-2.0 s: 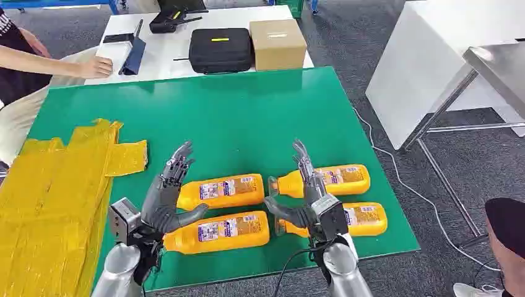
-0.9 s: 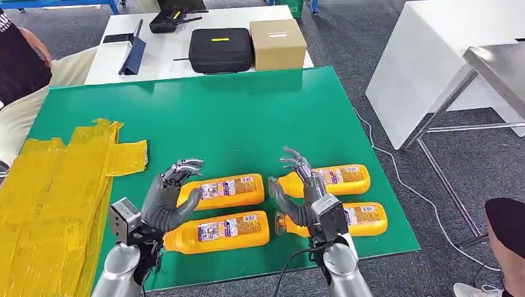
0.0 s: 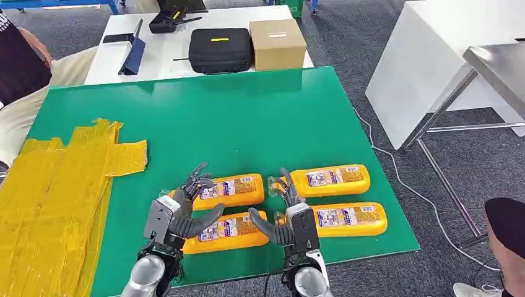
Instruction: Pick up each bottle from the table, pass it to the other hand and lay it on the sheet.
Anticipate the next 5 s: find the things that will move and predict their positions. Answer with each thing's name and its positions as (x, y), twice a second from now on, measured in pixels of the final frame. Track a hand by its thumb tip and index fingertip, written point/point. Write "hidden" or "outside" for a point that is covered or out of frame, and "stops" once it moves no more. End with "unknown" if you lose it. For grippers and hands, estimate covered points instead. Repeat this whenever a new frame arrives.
orange juice bottle: (333, 220) (333, 220) (333, 220) (333, 220) (333, 220) (333, 220) (333, 220) (334, 219) (339, 213) (339, 215) (339, 210)
left robot hand: (222, 206)/(205, 165) (223, 212)/(199, 165) (217, 212)/(192, 168) (210, 213)/(185, 171) (208, 214)/(183, 172) (209, 215)/(184, 173) (210, 214)/(186, 174) (211, 214)/(186, 174) (209, 212)/(185, 172) (196, 207)/(171, 159) (190, 209)/(162, 155)
right robot hand: (250, 210)/(282, 169) (251, 206)/(290, 157) (274, 206)/(304, 161) (297, 206)/(317, 165) (326, 242)/(347, 196) (344, 236)/(369, 191) (342, 234)/(366, 192) (335, 235)/(357, 196) (344, 231)/(359, 195) (346, 229)/(362, 193) (344, 225)/(363, 197)

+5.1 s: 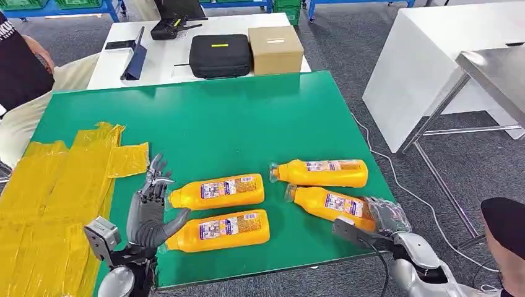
orange juice bottle: (339, 208) (317, 207) (295, 190) (277, 168) (267, 157) (256, 145) (244, 141) (229, 150) (215, 159) (211, 160) (210, 159)
left robot hand: (189, 210)/(160, 154) (190, 209)/(162, 153) (196, 204)/(167, 154) (194, 182)/(197, 167) (202, 183)/(196, 152) (211, 185)/(195, 138) (217, 183)/(196, 128) (221, 177)/(201, 123) (226, 171)/(206, 118) (226, 168)/(210, 122) (226, 167)/(213, 127)
right robot hand: (344, 225)/(363, 199) (332, 224)/(340, 199) (311, 224)/(323, 188) (284, 203)/(304, 164) (274, 193)/(295, 154) (264, 182)/(285, 145) (251, 179)/(271, 141) (233, 186)/(253, 148) (215, 194)/(234, 155) (211, 195)/(231, 156) (211, 195)/(231, 154)

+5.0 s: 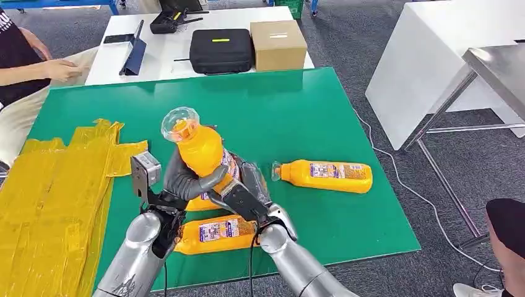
orange juice bottle: (210, 159) (170, 151) (145, 152) (127, 157) (100, 166) (73, 174) (76, 182) (84, 187) (88, 188) stops
left robot hand: (226, 167)/(213, 127) (187, 156)/(170, 119) (166, 161)/(147, 122) (151, 171)/(136, 132) (131, 181)/(122, 143) (109, 188)/(100, 151) (109, 192)/(101, 159) (115, 190)/(104, 160) (119, 184)/(104, 156) (126, 166)/(100, 131) (145, 166)/(119, 125)
right robot hand: (211, 195)/(231, 154) (215, 190)/(244, 133) (253, 190)/(290, 133) (294, 192)/(339, 138) (316, 193)/(366, 140) (317, 191)/(368, 138) (316, 188)/(366, 136) (316, 187)/(363, 136) (318, 186)/(365, 136) (323, 190)/(370, 141) (324, 187)/(364, 145)
person's right hand: (75, 64)/(87, 70) (55, 84)/(61, 92) (60, 65)/(67, 71) (61, 50)/(67, 56) (53, 46)/(59, 53) (57, 31)/(64, 41) (54, 30)/(60, 43) (46, 43)/(52, 56) stops

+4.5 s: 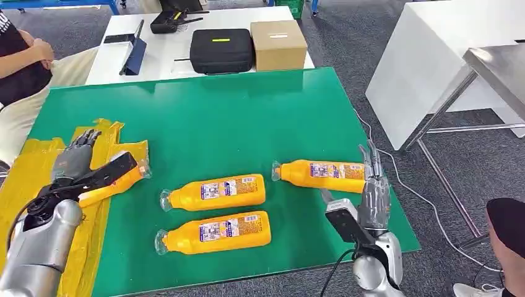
orange juice bottle: (324, 176) (324, 176) (324, 176) (324, 176) (323, 172) (323, 169) (317, 163) (298, 155) (270, 151) (242, 146) (226, 145)
left robot hand: (126, 166)/(100, 131) (145, 166)/(119, 125) (165, 166)/(138, 118) (174, 167)/(148, 115) (173, 166)/(143, 112) (169, 163)/(135, 107) (166, 161)/(130, 104) (176, 162)/(143, 108) (201, 164)/(171, 115) (225, 167)/(199, 122) (234, 167)/(216, 126)
right robot hand: (323, 190)/(370, 141) (324, 187)/(364, 145) (325, 183)/(358, 149) (320, 176)/(345, 148) (317, 174)/(337, 147) (317, 175)/(335, 149) (314, 174)/(332, 151) (297, 172)/(314, 147) (269, 175)/(287, 142) (242, 178)/(259, 137) (226, 180)/(244, 137)

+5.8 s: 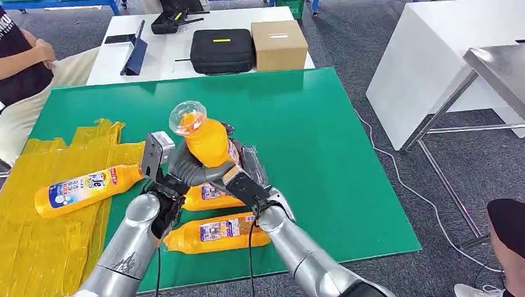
orange juice bottle: (89, 190) (89, 190) (89, 190) (89, 190) (89, 190) (89, 190) hidden (5, 98) (27, 91) (64, 79) (101, 66)
orange juice bottle: (213, 146) (202, 146) (155, 139) (118, 130) (102, 134) (74, 138) (75, 148) (87, 144) (91, 127) (85, 108) (78, 90)
left robot hand: (232, 165)/(231, 129) (222, 162)/(217, 130) (180, 151)/(163, 121) (136, 150)/(112, 108) (129, 150)/(117, 109) (107, 149)/(91, 111) (108, 159)/(96, 123) (112, 162)/(97, 132) (120, 153)/(96, 120) (132, 138)/(96, 95) (143, 124)/(97, 70)
right robot hand: (213, 183)/(232, 140) (211, 184)/(231, 136) (223, 183)/(250, 124) (257, 185)/(296, 123) (250, 180)/(289, 118) (245, 180)/(281, 117) (244, 183)/(276, 121) (244, 185)/(273, 123) (245, 187)/(272, 130) (245, 191)/(271, 139) (246, 194)/(270, 149)
person's right hand: (48, 43)/(54, 57) (48, 43)/(54, 57) (48, 43)/(54, 57) (48, 43)/(54, 57) (48, 43)/(54, 57) (27, 121)/(20, 137) outside (8, 89)/(21, 120) (20, 87)/(33, 117) (39, 85)/(52, 113) (58, 83)/(71, 108)
person's left hand: (45, 61)/(52, 69) (45, 61)/(52, 69) (45, 61)/(52, 69) (45, 61)/(52, 69) (45, 61)/(52, 69) (39, 63)/(56, 73) (44, 68)/(61, 76) (45, 68)/(62, 76) (45, 66)/(61, 74) stops

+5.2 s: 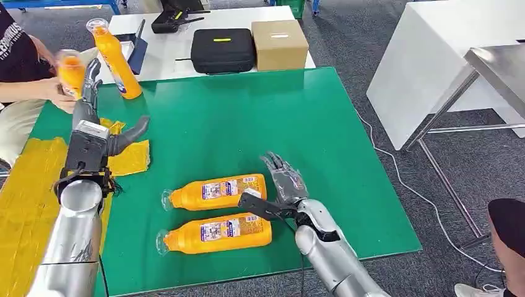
orange juice bottle: (75, 82) (85, 72) stops
orange juice bottle: (215, 193) (215, 193) (215, 193) (215, 193) (216, 191) (219, 187) (226, 180) (237, 163) (238, 137) (237, 131) (237, 127)
left robot hand: (148, 118)/(97, 60) (156, 124)/(107, 66) (157, 129)/(108, 73) (157, 142)/(109, 90) (157, 153)/(110, 100) (159, 157)/(113, 103) (162, 159)/(117, 104) (171, 160)/(130, 105) (193, 163)/(169, 113) (213, 163)/(196, 118) (225, 163)/(212, 121)
right robot hand: (246, 195)/(269, 153) (237, 205)/(256, 160) (235, 208)/(251, 163) (235, 210)/(255, 166) (235, 209)/(252, 165) (237, 207)/(253, 168) (243, 203)/(258, 169) (253, 192)/(273, 160) (259, 177)/(277, 141) (259, 176)/(278, 137) (259, 175)/(279, 135)
person's right hand: (66, 82)/(79, 107) (80, 77)/(92, 93) (76, 65)/(86, 76) (97, 62)/(109, 71) (98, 64)/(110, 73) (100, 65)/(111, 73) (100, 64)/(112, 73) (98, 63)/(110, 72) (97, 60)/(109, 69) (91, 47)/(101, 54) (88, 39)/(96, 46)

